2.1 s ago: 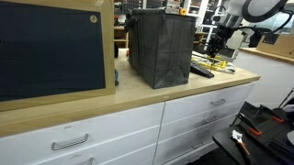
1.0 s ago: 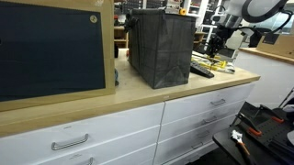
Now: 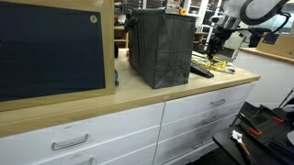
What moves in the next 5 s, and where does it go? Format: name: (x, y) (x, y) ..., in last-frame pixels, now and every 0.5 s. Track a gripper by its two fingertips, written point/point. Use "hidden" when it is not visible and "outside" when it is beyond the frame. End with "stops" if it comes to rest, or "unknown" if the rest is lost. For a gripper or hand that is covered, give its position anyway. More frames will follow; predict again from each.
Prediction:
gripper: (208, 57)/(209, 58) (208, 57)/(209, 59) (208, 57)/(213, 64) (208, 54)/(215, 62) (210, 50)/(215, 58) (215, 42)/(220, 49) (225, 36)/(227, 40) (236, 24)/(233, 26) (248, 10)/(241, 10) (251, 5)/(244, 6) (251, 7)/(245, 8)

